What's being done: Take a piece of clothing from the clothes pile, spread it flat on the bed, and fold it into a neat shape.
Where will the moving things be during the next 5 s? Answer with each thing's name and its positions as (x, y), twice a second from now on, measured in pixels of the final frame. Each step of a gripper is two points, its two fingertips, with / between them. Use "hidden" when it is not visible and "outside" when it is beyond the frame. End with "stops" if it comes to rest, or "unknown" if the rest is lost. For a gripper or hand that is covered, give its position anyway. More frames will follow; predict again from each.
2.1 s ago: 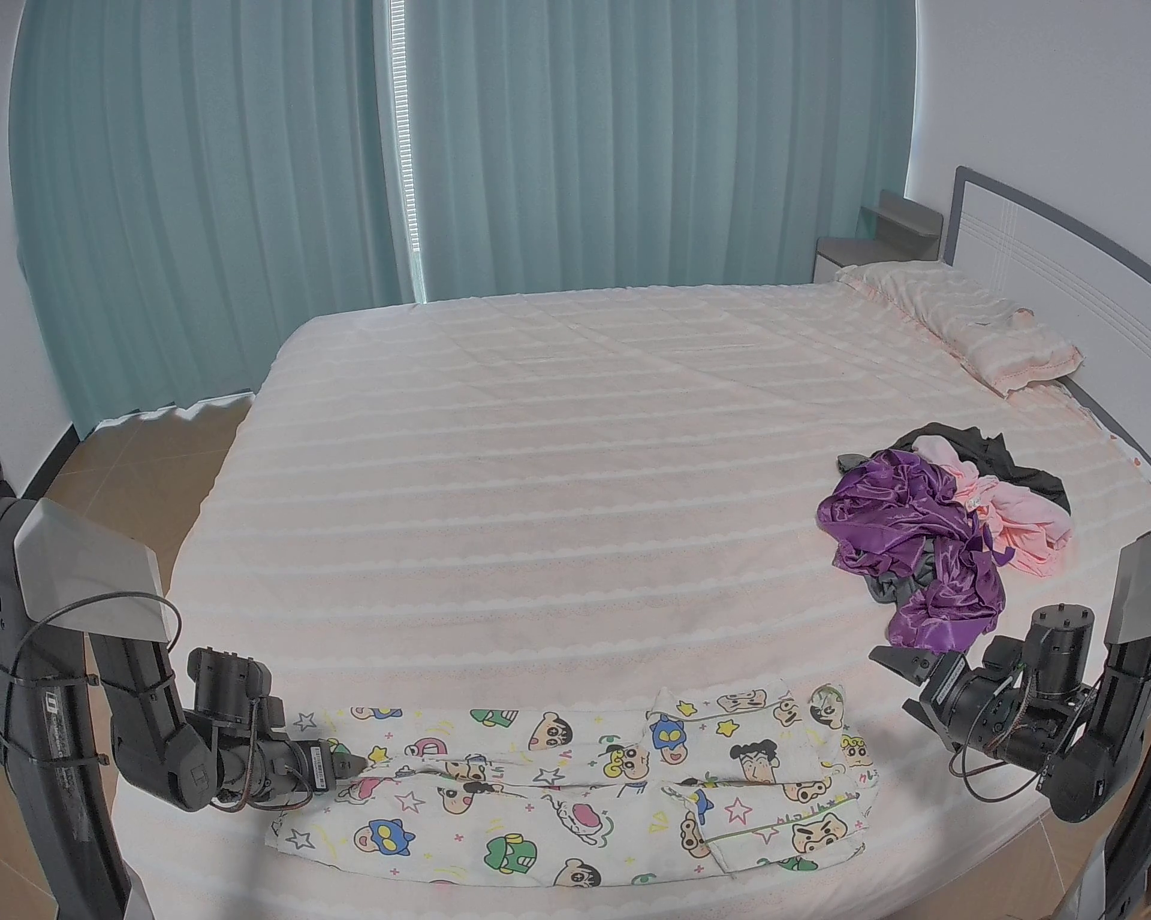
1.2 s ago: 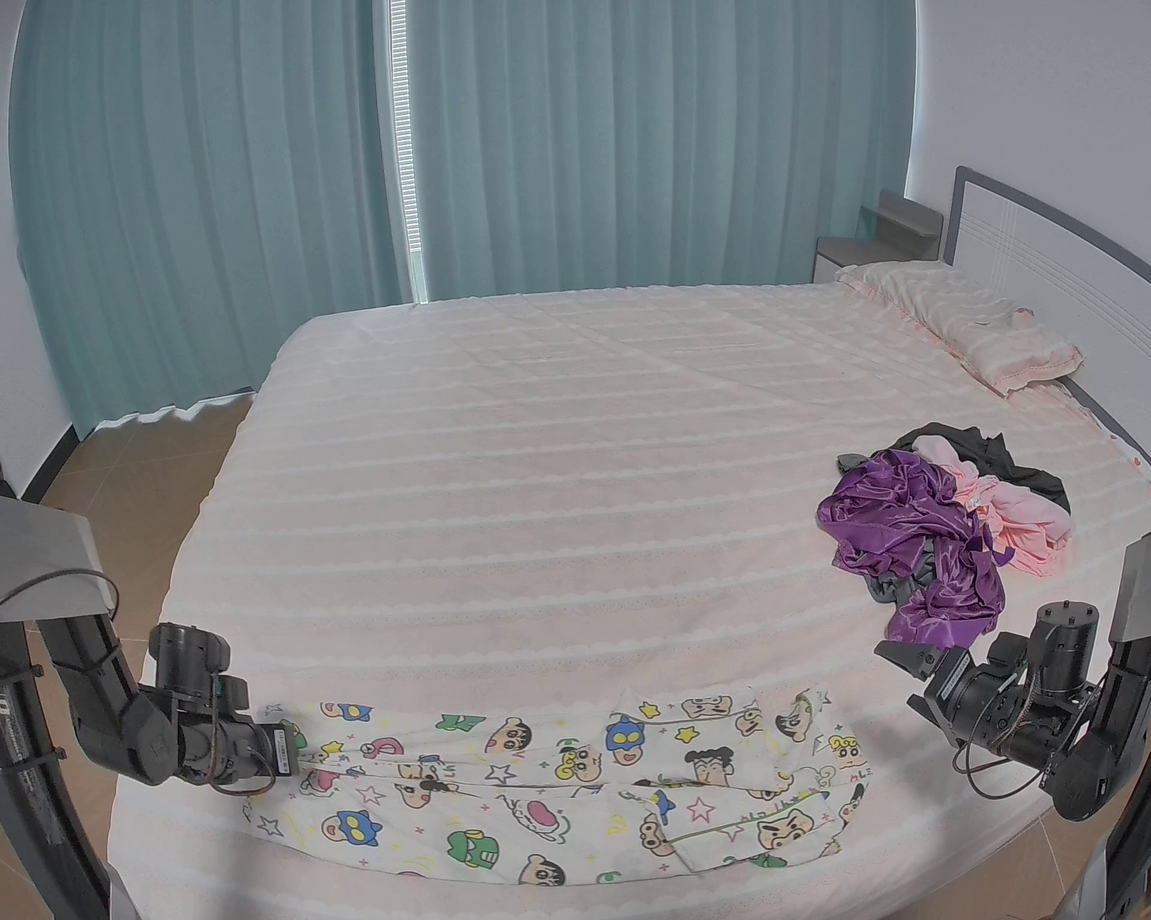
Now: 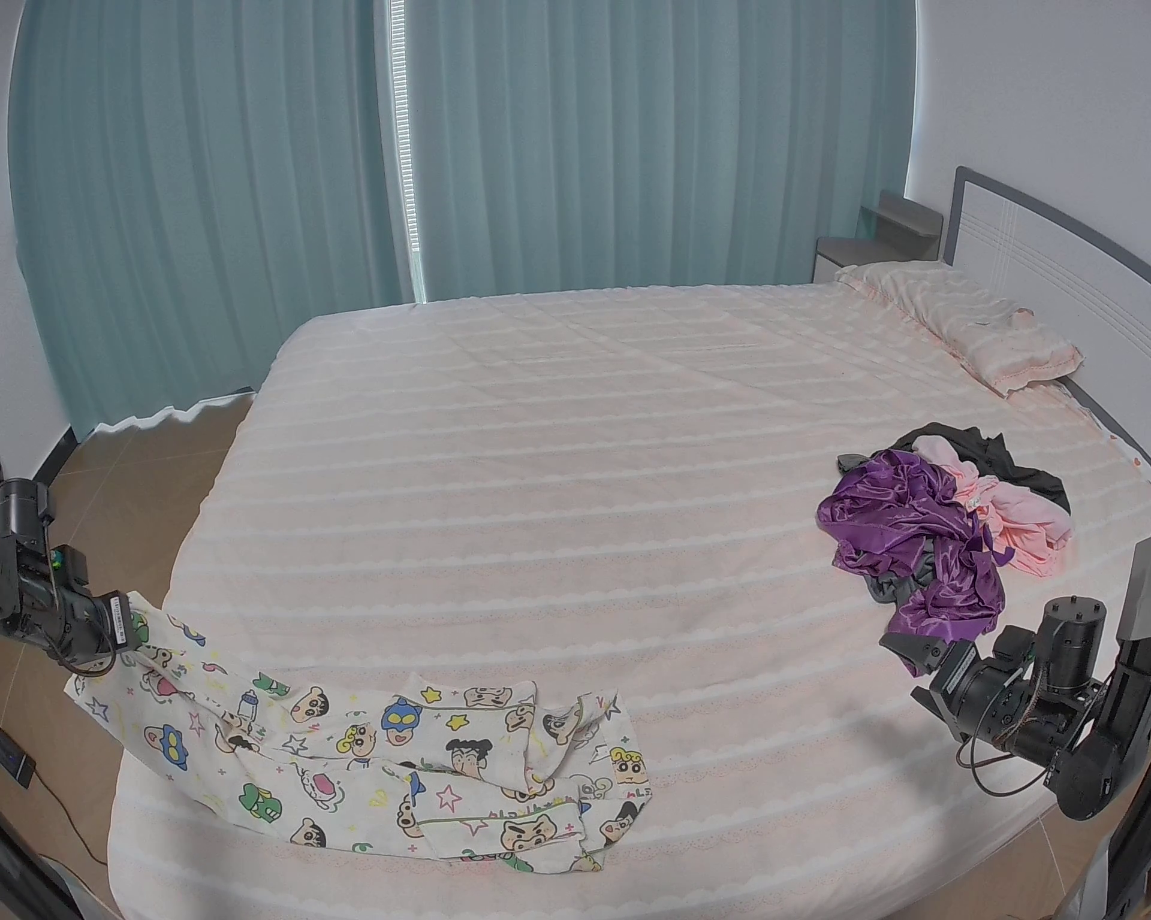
white cartoon-print garment: (372, 758) (417, 760) (474, 768) (493, 769) (496, 769) (499, 744) (518, 726) (547, 724) (565, 732) (574, 736) (584, 738)
robot's left gripper: (143, 644)/(148, 643) (293, 650)/(300, 649) (504, 678)/(513, 676) (499, 702)/(590, 681) (444, 723)/(551, 679) (352, 782)/(433, 720) (329, 751)/(380, 665) (316, 730)/(359, 642) stops
robot's right gripper: (886, 639)/(916, 690) (887, 636)/(917, 687) (888, 632)/(917, 684) (887, 632)/(916, 683) (875, 640)/(904, 692) (803, 678)/(841, 719) (703, 708)/(756, 738) (669, 721)/(727, 746) (663, 741)/(727, 761) (689, 765)/(693, 766) (727, 776)/(730, 776)

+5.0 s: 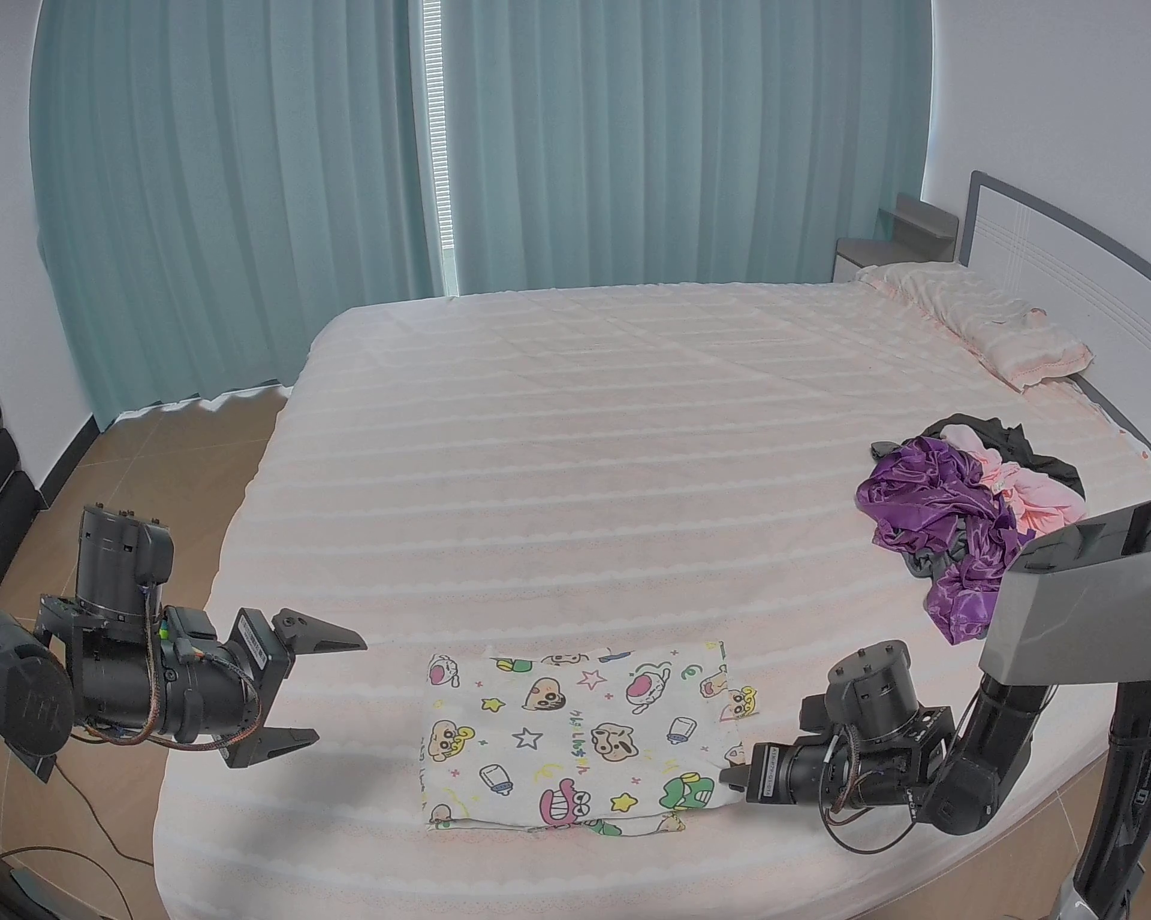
robot's left gripper: (317, 734)/(361, 647) (318, 735)/(363, 648) (318, 736)/(363, 649) (320, 739)/(365, 653) (323, 744)/(369, 659) (324, 746)/(371, 661) (328, 741)/(375, 658) (351, 705)/(414, 655) (403, 716)/(474, 697) (443, 730)/(517, 719) (494, 732)/(501, 731)
robot's right gripper: (727, 776)/(730, 776) (706, 754)/(769, 760) (678, 637)/(744, 658) (672, 648)/(737, 668) (692, 654)/(707, 659) (717, 640)/(720, 641) (700, 628)/(750, 652) (709, 669)/(776, 689) (666, 707)/(734, 713) (635, 714)/(703, 716) (660, 724)/(665, 724)

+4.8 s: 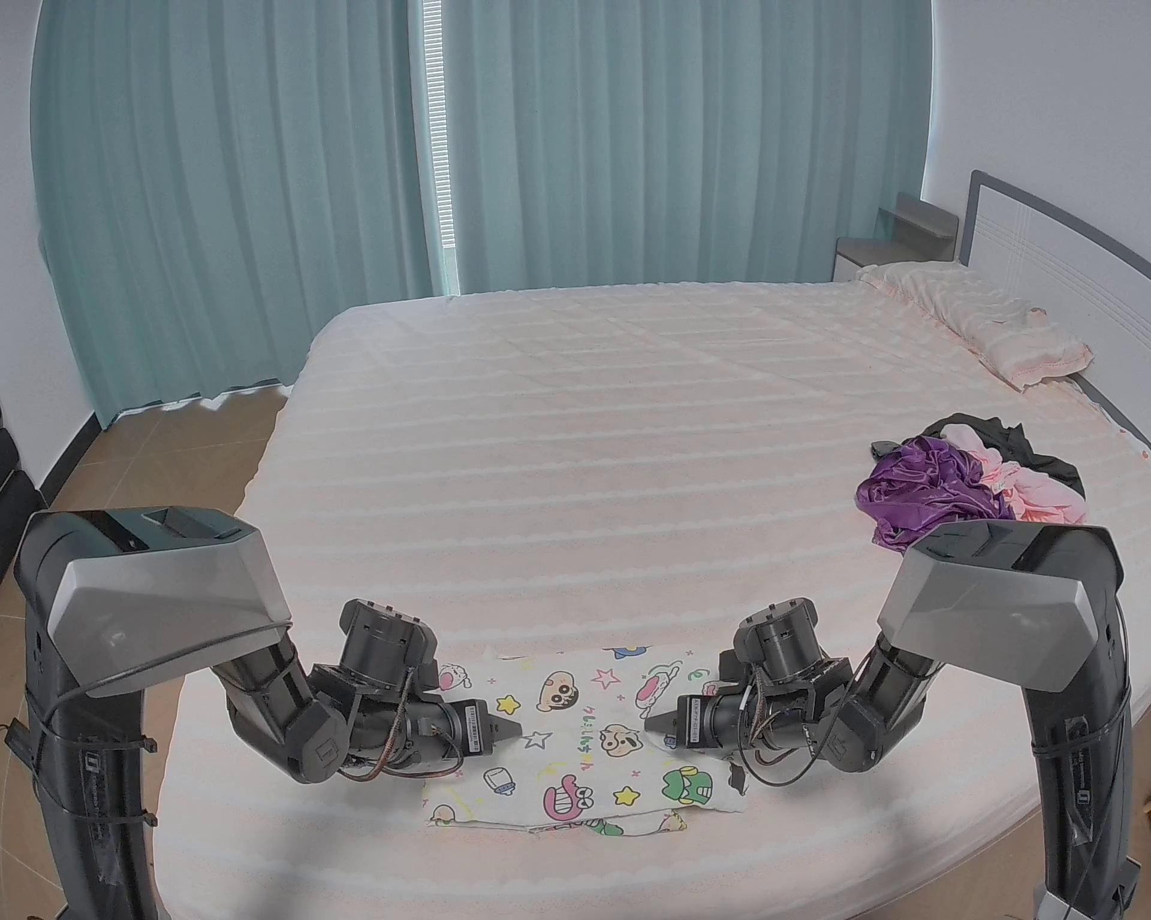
robot's left gripper: (476, 735)/(511, 730) (493, 727)/(500, 726) (491, 724)/(498, 723) (489, 722)/(496, 720) (496, 715)/(503, 713) (495, 712)/(502, 710) (450, 718)/(492, 705) (392, 726)/(459, 696) (368, 725)/(420, 677) (367, 725)/(419, 677) (432, 674)/(478, 605)
robot's right gripper: (654, 722)/(674, 723) (662, 716)/(667, 717) (663, 713)/(668, 714) (663, 706)/(669, 707) (669, 695)/(674, 695) (669, 694)/(674, 695) (648, 698)/(697, 706) (681, 731)/(743, 742) (712, 765)/(718, 764) (728, 781)/(734, 780) (698, 774)/(766, 766)

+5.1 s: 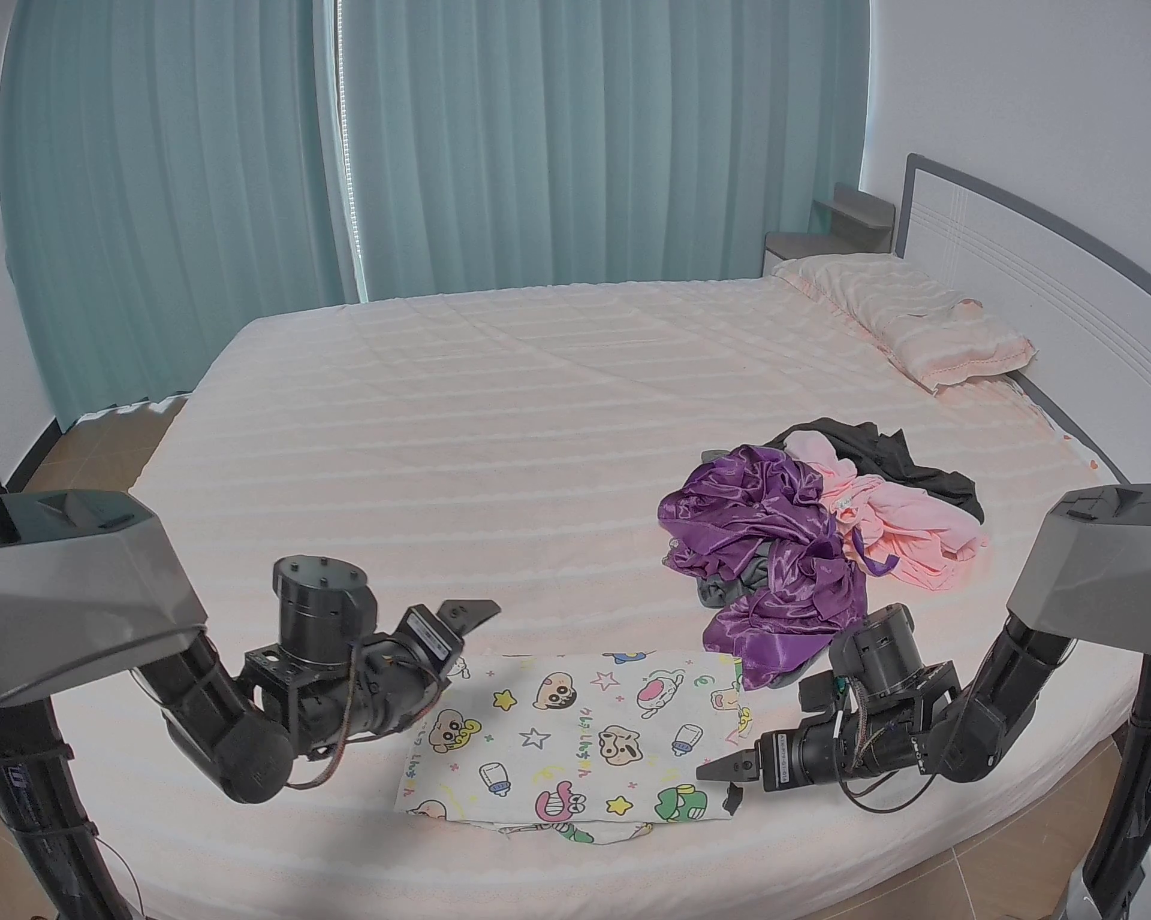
robot's left gripper: (451, 681)/(499, 614) (436, 719)/(496, 667) (418, 717)/(475, 660) (379, 687)/(423, 617) (369, 684)/(412, 614) (361, 674)/(403, 602) (256, 603)/(308, 536) (69, 599)/(130, 553) outside/(27, 672) outside/(52, 753) (40, 757)/(122, 798)
robot's right gripper: (702, 765)/(770, 760) (706, 690)/(771, 698) (684, 650)/(749, 664) (678, 653)/(724, 664) (709, 638)/(711, 639) (693, 617)/(749, 645) (812, 559)/(874, 598) (1016, 593)/(1063, 622) (1107, 697)/outside (1095, 758)/(1150, 720) (1072, 784)/(1136, 739)

